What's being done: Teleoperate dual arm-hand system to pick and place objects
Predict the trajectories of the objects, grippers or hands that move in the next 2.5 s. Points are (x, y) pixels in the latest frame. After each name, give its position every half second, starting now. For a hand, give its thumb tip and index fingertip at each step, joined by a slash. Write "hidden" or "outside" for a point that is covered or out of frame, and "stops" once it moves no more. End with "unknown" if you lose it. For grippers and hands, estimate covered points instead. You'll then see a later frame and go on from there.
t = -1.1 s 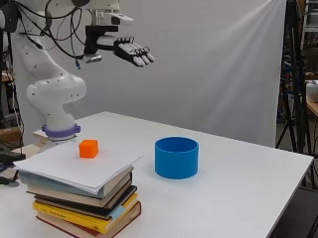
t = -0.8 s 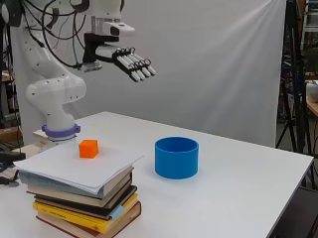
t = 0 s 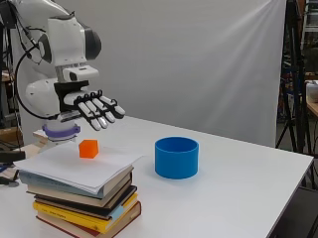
orange cube: (88, 149) (87, 150) (101, 136) (149, 100) (185, 122) hidden
white and black robot hand: (118, 116)/(123, 114) (106, 135)/(110, 133) (107, 135)/(109, 137) (152, 99)/(158, 97) (191, 124)/(198, 127) (193, 127)/(207, 128)

